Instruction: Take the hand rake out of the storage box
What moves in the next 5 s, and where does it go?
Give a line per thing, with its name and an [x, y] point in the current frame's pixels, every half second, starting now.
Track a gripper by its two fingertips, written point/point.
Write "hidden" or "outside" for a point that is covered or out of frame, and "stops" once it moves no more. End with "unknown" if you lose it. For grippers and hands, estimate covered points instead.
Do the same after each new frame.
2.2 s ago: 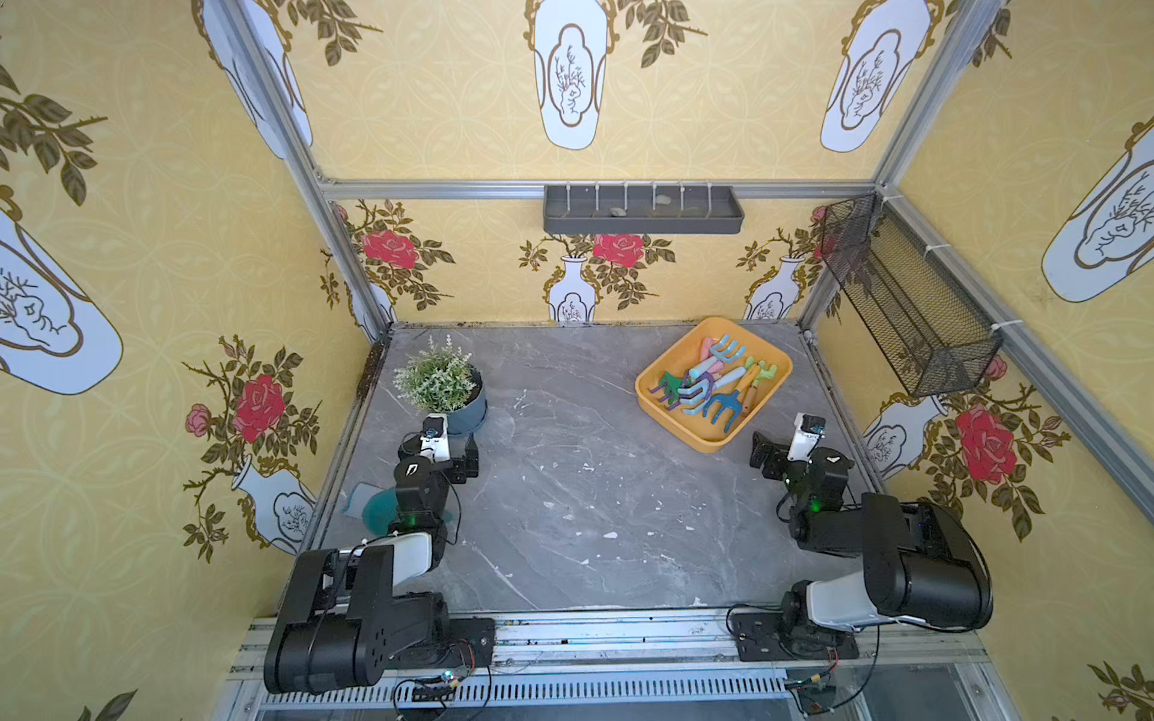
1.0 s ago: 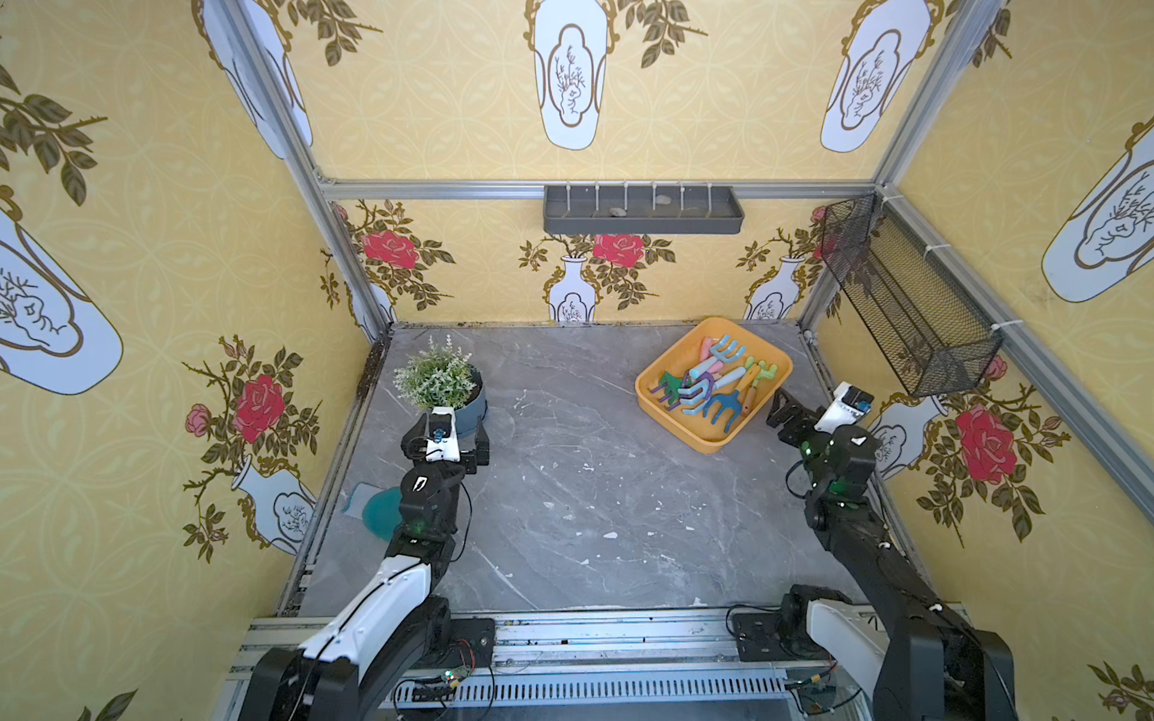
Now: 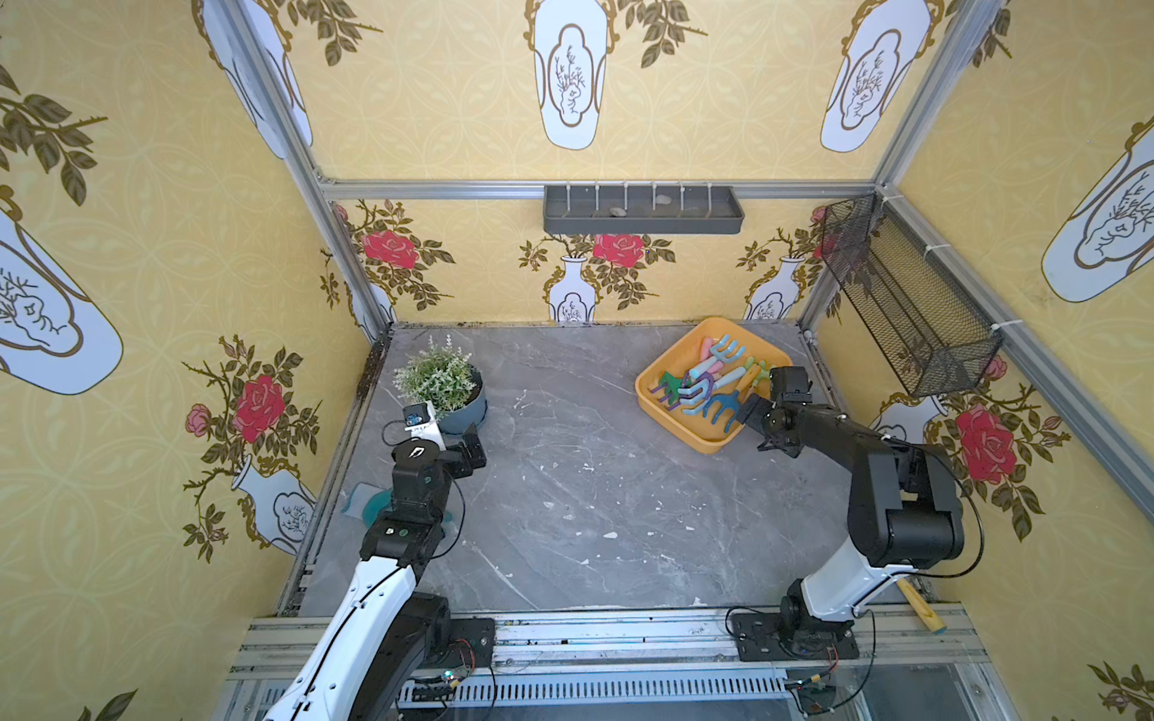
orange storage box: [714, 382] [718, 388] [708, 386] [664, 393] [629, 394] [618, 393] [614, 393] [606, 393] [609, 395] [612, 373] [615, 351]
light blue hand fork: [718, 360] [718, 362] [709, 362] [660, 368] [619, 369] [608, 368] [607, 367] [606, 366] [609, 368] [622, 353] [635, 339]
second light blue hand fork: [712, 388] [714, 389] [705, 388] [664, 397] [626, 401] [615, 400] [612, 400] [606, 400] [609, 402] [609, 380] [608, 359]
teal rake with yellow handle: [734, 397] [738, 397] [729, 395] [687, 400] [650, 398] [639, 398] [638, 400] [633, 400] [635, 402] [628, 388] [622, 373]
green rake with wooden handle: [685, 382] [689, 386] [680, 384] [637, 397] [600, 403] [590, 402] [586, 401] [581, 400] [582, 402] [588, 372] [593, 342]
purple rake with pink handle: [703, 377] [705, 379] [696, 377] [651, 385] [614, 387] [604, 386] [601, 386] [595, 386] [599, 388] [609, 369] [618, 350]
robot's left gripper: [423, 434]/[474, 427] [430, 433]/[480, 428] [434, 431]/[484, 427] [437, 432]/[486, 428] [463, 427]/[508, 426] [534, 428]/[571, 427] [526, 421]/[547, 418] [524, 389]/[540, 390] [505, 391]/[541, 393] [495, 396]/[534, 397] [514, 374]/[549, 373]
robot's right gripper: [747, 416]/[784, 440] [746, 426]/[772, 443] [735, 423]/[756, 435] [695, 429]/[717, 437] [662, 416]/[684, 421] [657, 400]/[694, 408] [655, 345]/[692, 343] [663, 345]/[689, 341] [668, 351]/[672, 351] [689, 367]/[692, 368] [686, 369]/[688, 371]

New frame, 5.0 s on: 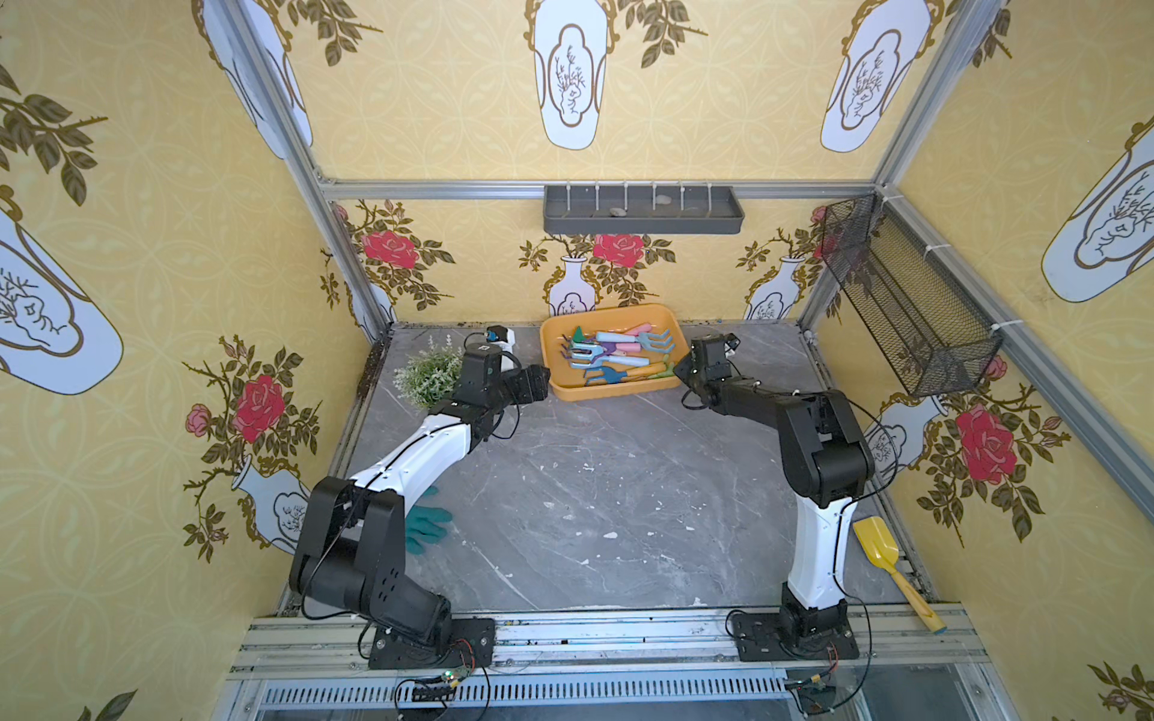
light blue hand fork: [635, 339] [635, 344] [635, 344] [635, 344] [634, 344] [632, 345] [633, 347] [635, 345] [613, 388] [586, 459] [594, 460]
robot's left gripper: [514, 374]/[549, 373] [556, 326]/[590, 339] [590, 310]/[618, 335] [593, 326]/[618, 350] [539, 345]/[576, 361] [518, 371]/[559, 385] [514, 369]/[555, 383] [507, 374]/[550, 389] [494, 385]/[539, 396] [494, 422]/[538, 430] [545, 433]/[583, 454]
robot's right gripper: [686, 369]/[688, 371] [680, 368]/[705, 385] [675, 369]/[703, 383] [664, 359]/[692, 364] [628, 353]/[643, 339] [613, 353]/[622, 339] [616, 347]/[621, 338] [622, 346]/[625, 339] [595, 387]/[596, 378] [576, 467]/[574, 457] [633, 388]/[660, 359]

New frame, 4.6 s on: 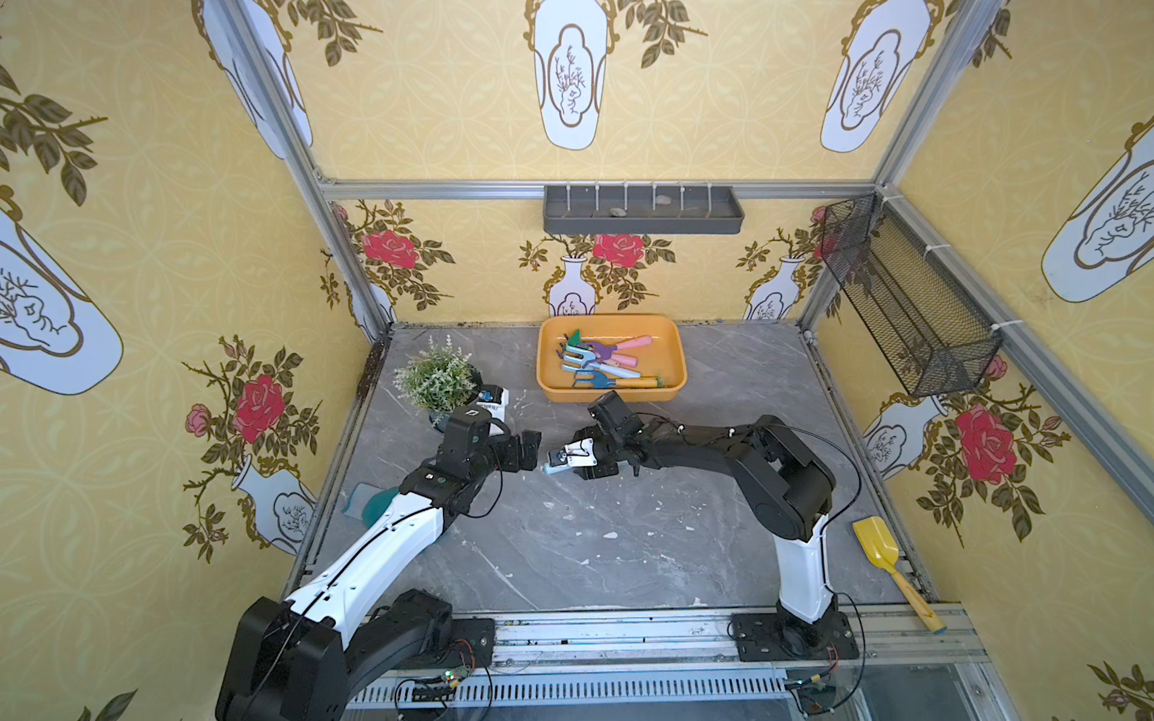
light blue hand fork: [590, 460] [595, 460] [595, 460] [581, 461] [557, 450] stops
robot's left gripper: [496, 429]/[540, 437] [558, 438]/[593, 461] [573, 458]/[589, 469] [571, 474]/[577, 477] [552, 461]/[560, 461] [531, 446]/[562, 444] [496, 427]/[538, 427] [501, 426]/[542, 429] [504, 427]/[544, 431] [509, 417]/[549, 420] [513, 415]/[553, 414]
robot's right gripper: [577, 471]/[572, 446] [658, 354]/[693, 341] [695, 355]/[729, 363] [695, 358]/[727, 369] [683, 350]/[715, 361] [640, 343]/[665, 331] [628, 369]/[641, 353] [622, 358]/[638, 337] [616, 368]/[627, 347] [634, 335]/[658, 323] [672, 350]/[701, 349]

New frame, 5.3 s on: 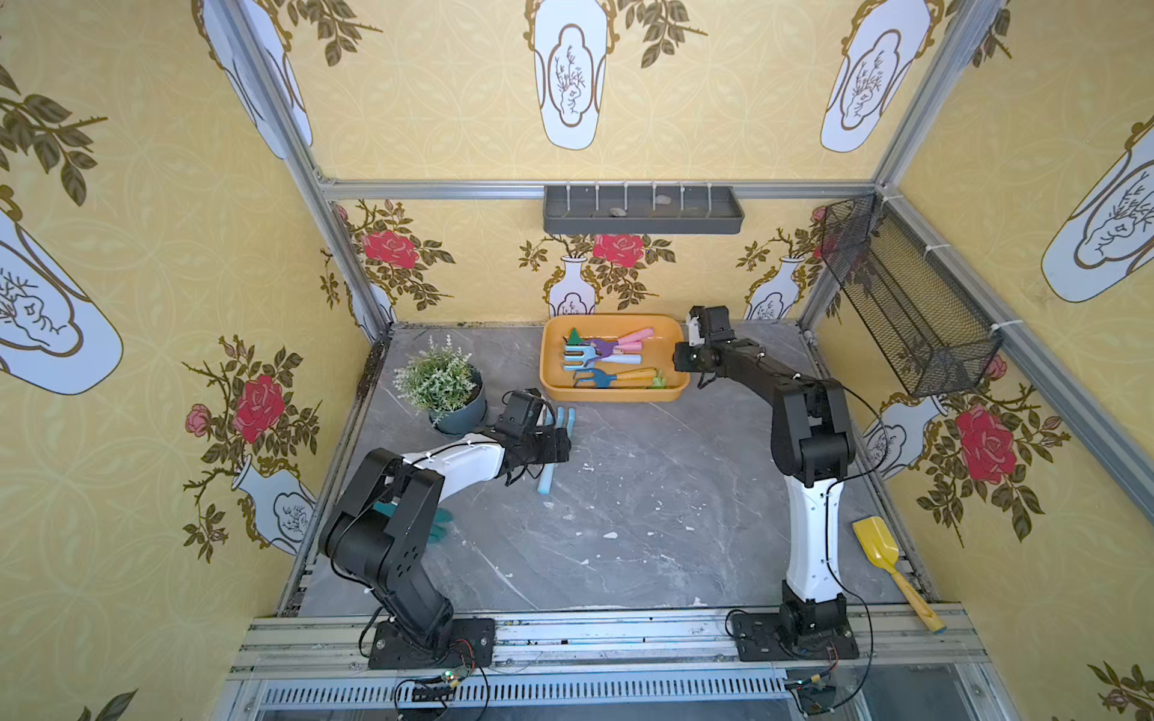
robot's left gripper: [535, 447]/[569, 447] [548, 457]/[569, 454] [546, 455]/[572, 449] [532, 443]/[563, 439] [539, 468]/[568, 467] [553, 455]/[565, 455] [549, 447]/[561, 445] [554, 449]/[563, 446] [536, 446]/[576, 434] [502, 438]/[545, 427] [496, 445]/[538, 435]
robot's right gripper: [674, 358]/[691, 358] [674, 362]/[682, 362] [674, 364]/[676, 364] [679, 368]/[682, 369] [680, 365]/[683, 365] [678, 367]/[682, 368] [678, 368]/[682, 368] [672, 362]/[689, 363] [630, 359]/[646, 348] [620, 368]/[632, 356] [618, 370]/[622, 364]

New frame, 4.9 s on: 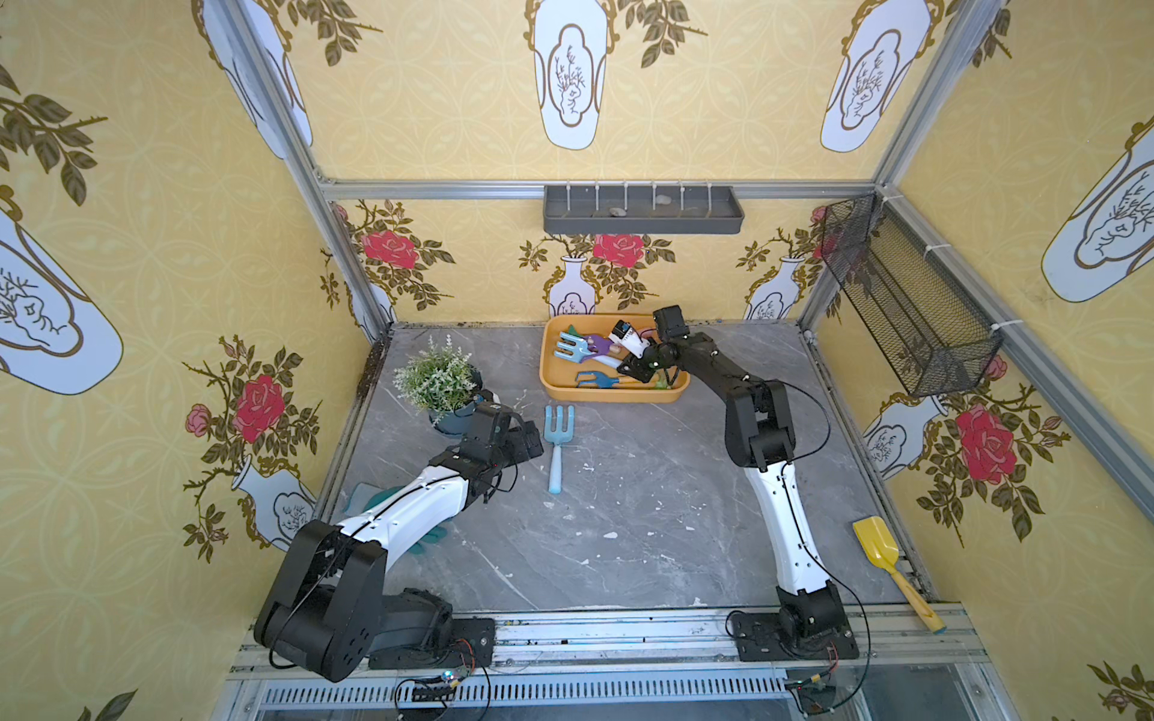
second light blue hand fork: [591, 355] [591, 350] [591, 344] [596, 368] [589, 388] [593, 388] [598, 387] [604, 390] [606, 396] [604, 442] [611, 447]
robot's left gripper: [496, 445]/[539, 435] [497, 446]/[539, 436] [504, 426]/[545, 415] [548, 387]/[587, 379] [569, 400]/[606, 394] [586, 401]/[596, 400] [595, 396]/[599, 397] [608, 399]/[612, 401] [604, 399]/[613, 402] [492, 401]/[535, 397] [472, 423]/[519, 420]
robot's right gripper: [619, 370]/[624, 363] [621, 365]/[625, 359] [620, 372]/[625, 369] [610, 411]/[618, 409] [598, 436]/[607, 433] [598, 433]/[606, 429] [624, 415]/[627, 415] [605, 417]/[606, 414] [603, 425]/[603, 424] [607, 472]/[615, 472] [619, 474]/[630, 473]

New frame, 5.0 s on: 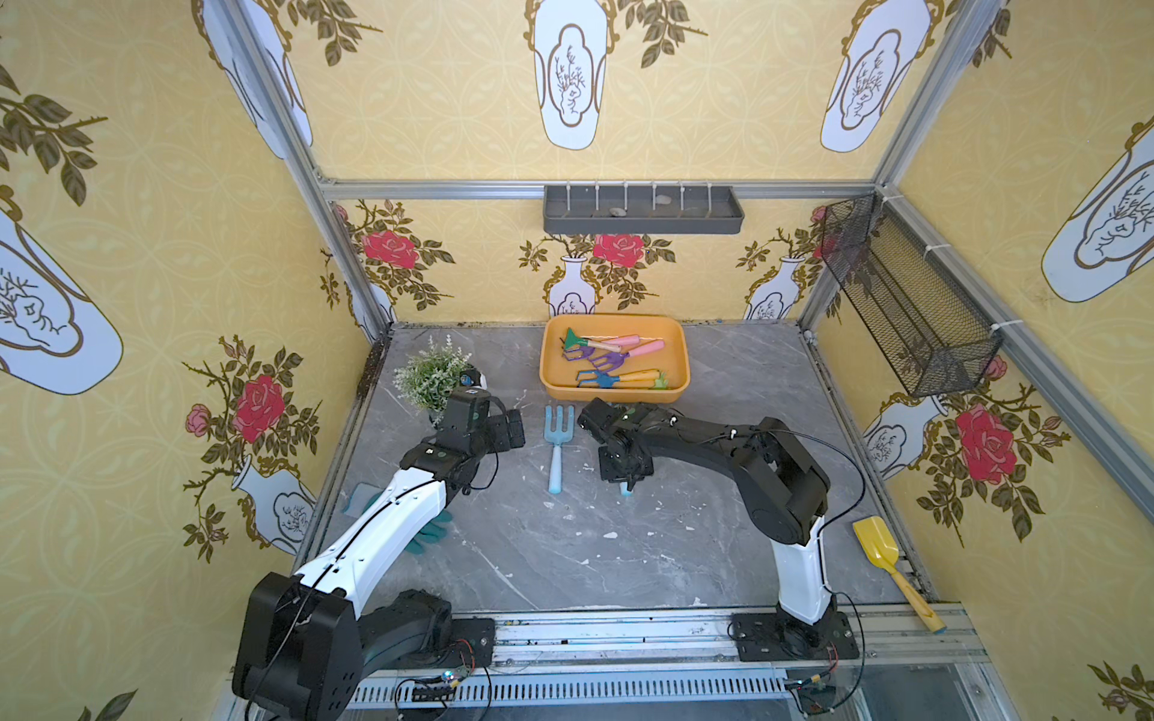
robot's left gripper: [472, 423]/[519, 420] [491, 430]/[534, 430] [511, 450]/[550, 451] [533, 469]/[570, 472] [543, 483]/[567, 485] [550, 473]/[565, 475] [550, 466]/[561, 467] [552, 464]/[563, 464] [543, 459]/[575, 456] [518, 448]/[557, 446] [531, 449]/[567, 448]
robot's right gripper: [619, 475]/[629, 474] [615, 473]/[626, 472] [599, 462]/[607, 463] [592, 461]/[609, 462] [612, 411]/[650, 404] [625, 368]/[660, 352] [634, 354]/[657, 338] [637, 363]/[654, 340] [636, 368]/[648, 347] [631, 365]/[647, 345] [616, 359]/[633, 341]

